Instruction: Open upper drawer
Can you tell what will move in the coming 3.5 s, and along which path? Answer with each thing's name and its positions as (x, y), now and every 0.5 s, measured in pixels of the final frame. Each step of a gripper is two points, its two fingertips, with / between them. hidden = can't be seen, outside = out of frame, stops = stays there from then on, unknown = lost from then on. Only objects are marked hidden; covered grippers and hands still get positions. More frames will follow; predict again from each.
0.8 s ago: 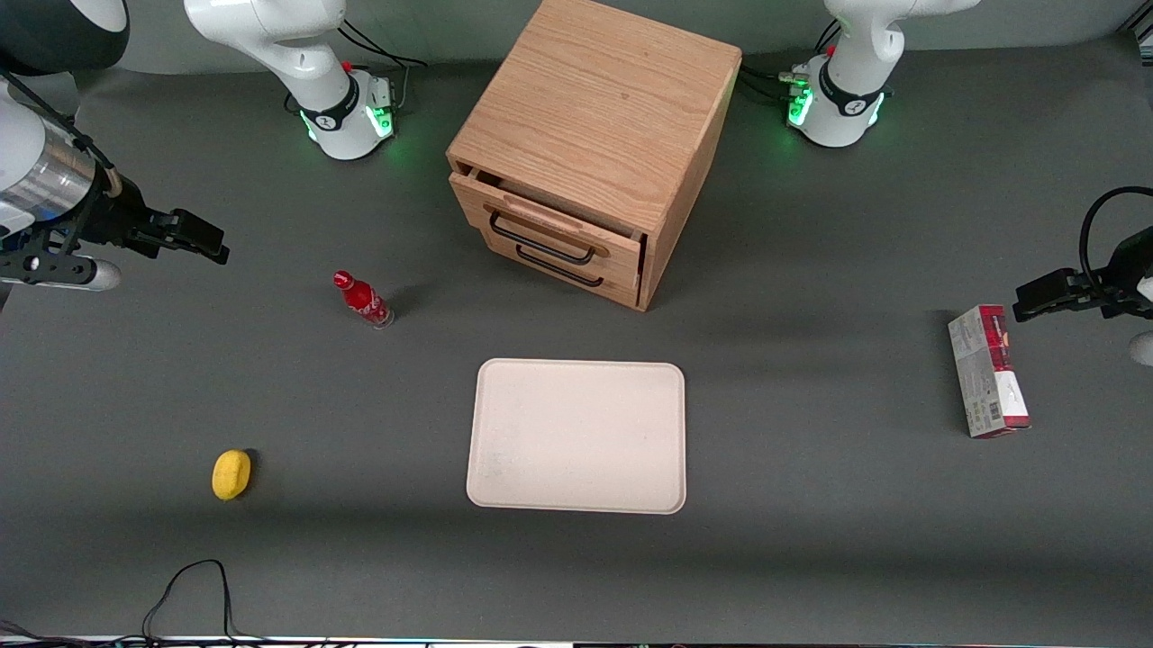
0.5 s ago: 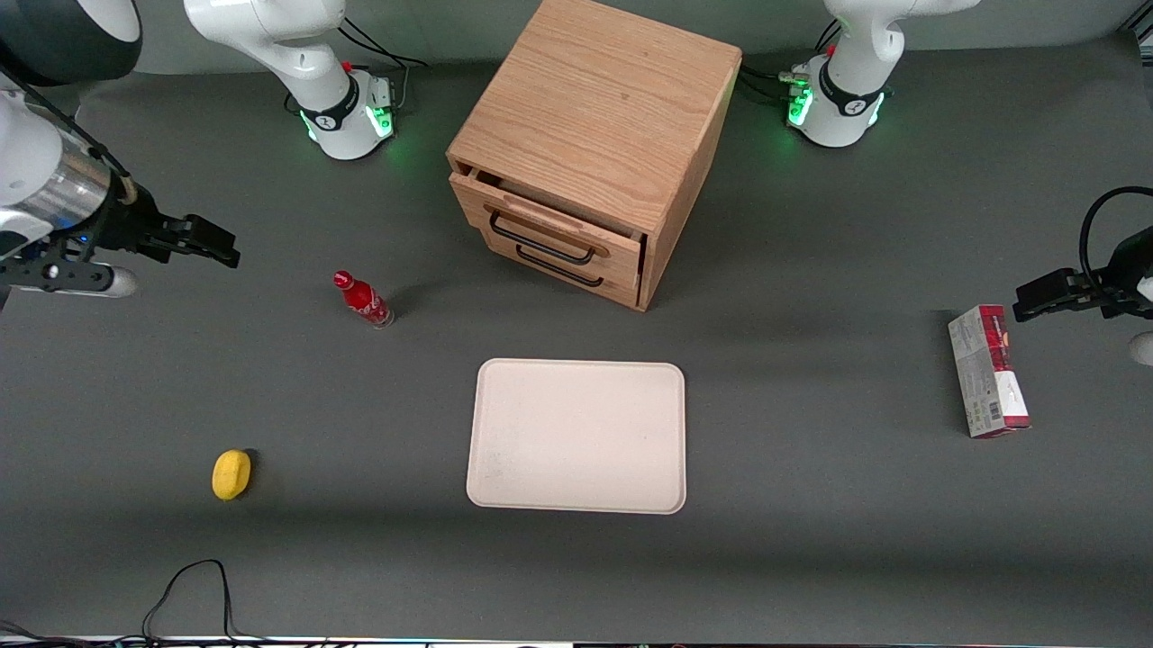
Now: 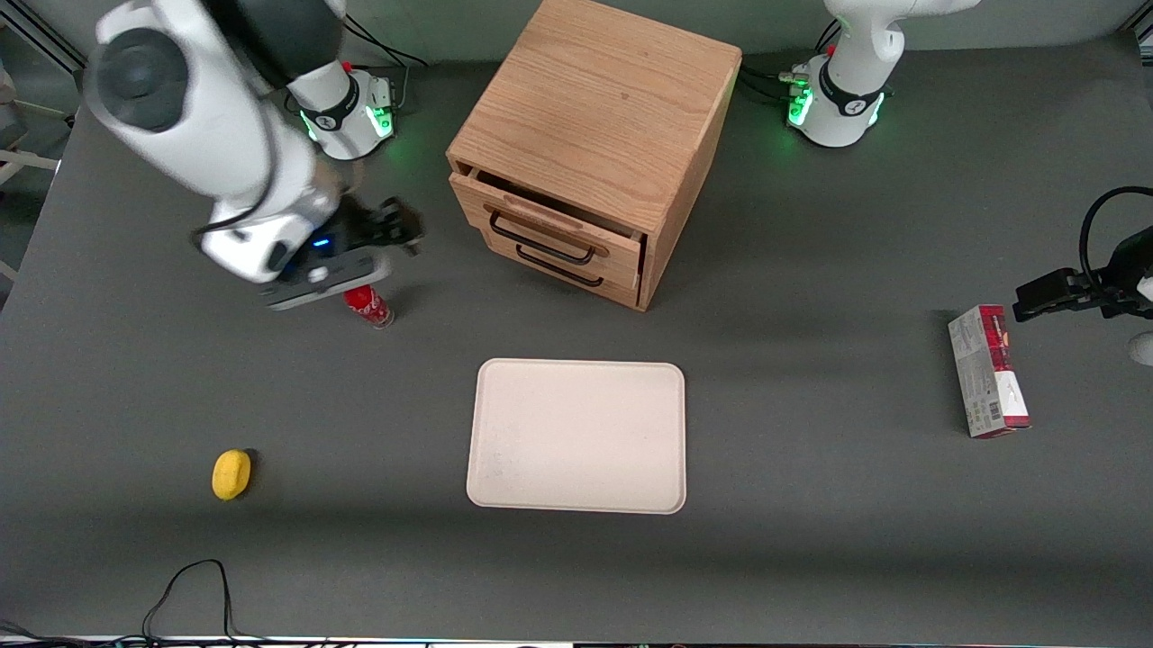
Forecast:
wooden upper drawer with black handle: (576, 162) (576, 162) (576, 162) (576, 162) (566, 183) (539, 240) (522, 275) (518, 283)
gripper: (347, 270)/(411, 250) (487, 226)/(527, 176) (517, 264)/(544, 212) (523, 293)/(549, 243) (521, 315)/(544, 265) (459, 385)/(484, 332) (429, 428)/(460, 375) (378, 419)/(422, 367)

